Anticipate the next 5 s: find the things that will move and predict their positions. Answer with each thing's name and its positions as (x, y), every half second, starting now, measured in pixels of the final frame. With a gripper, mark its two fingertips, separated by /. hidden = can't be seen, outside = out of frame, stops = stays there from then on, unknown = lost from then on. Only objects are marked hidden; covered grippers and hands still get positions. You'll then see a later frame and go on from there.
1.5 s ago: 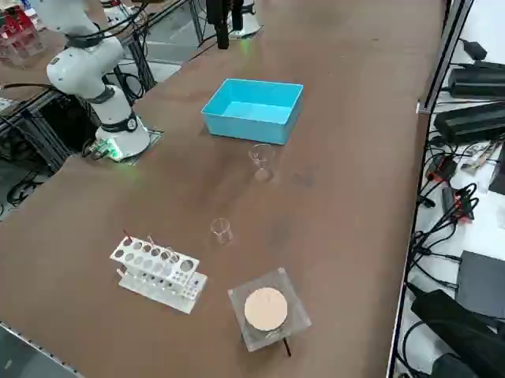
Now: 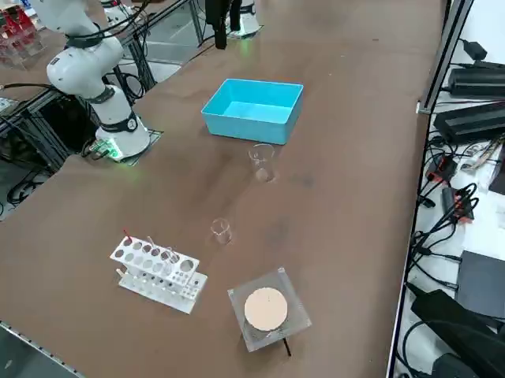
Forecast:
gripper: (220, 49)/(234, 31) (215, 56)/(230, 38) (187, 79)/(212, 64) (177, 104)/(212, 107) (182, 159)/(218, 170) (172, 179)/(207, 190) (155, 197)/(187, 208) (148, 216)/(176, 226) (142, 233)/(167, 242) (137, 242)/(156, 249) (141, 247)/(154, 252)

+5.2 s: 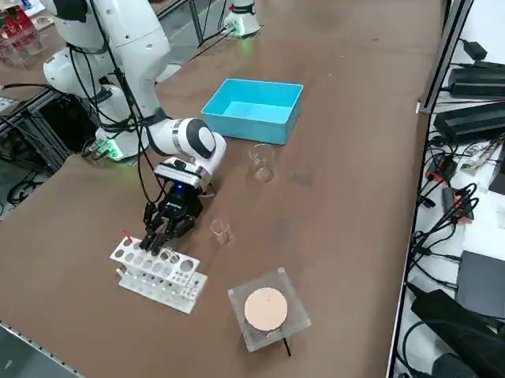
clear glass rod: (155, 251) (155, 253) (153, 251) (149, 241) (168, 198) (198, 153) (238, 140) (268, 132) (265, 141) (262, 150) (261, 156)
gripper: (145, 249)/(152, 251) (147, 249)/(151, 250) (147, 245)/(149, 246) (140, 232)/(142, 232) (140, 196)/(142, 197) (198, 133)/(200, 133) (246, 111)/(248, 111) (266, 122)/(267, 122) (257, 129)/(258, 129) (255, 136)/(257, 136) (257, 148)/(258, 149)

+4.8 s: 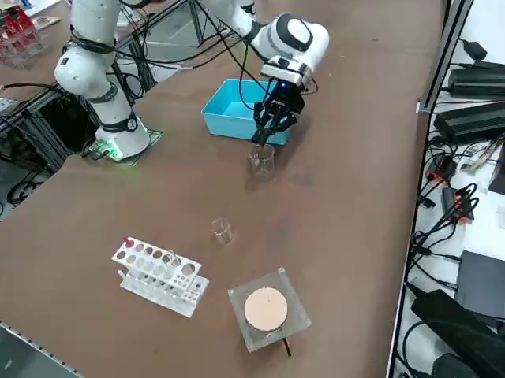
gripper: (257, 143)/(258, 144) (256, 151)/(258, 152) (250, 149)/(259, 153) (237, 130)/(260, 143) (213, 128)/(239, 145) (162, 169)/(190, 187) (124, 215)/(154, 229) (99, 233)/(129, 246) (106, 240)/(131, 250) (111, 246)/(123, 250) (115, 247)/(122, 249)

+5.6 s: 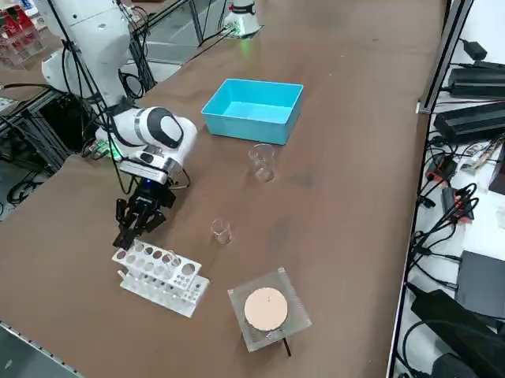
small red spoon: (128, 245) (127, 243) (128, 235) (129, 226) (175, 198) (208, 196) (222, 215) (221, 221) (220, 228) stops
gripper: (120, 247)/(121, 247) (120, 241)/(121, 241) (116, 234)/(117, 234) (116, 215)/(117, 216) (160, 182)/(161, 183) (210, 187)/(211, 188) (212, 208)/(213, 208) (206, 211)/(207, 212) (201, 214)/(207, 217) (193, 201)/(221, 213) (208, 169)/(240, 183)

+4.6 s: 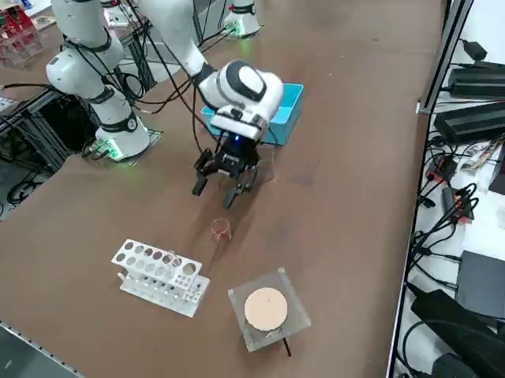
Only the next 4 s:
gripper: (195, 193)/(227, 206) (211, 164)/(243, 179) (216, 152)/(246, 167) (220, 119)/(249, 135) (232, 89)/(260, 100) (238, 73)/(261, 75) (232, 54)/(250, 41) (242, 47)/(252, 28) (225, 44)/(235, 28)

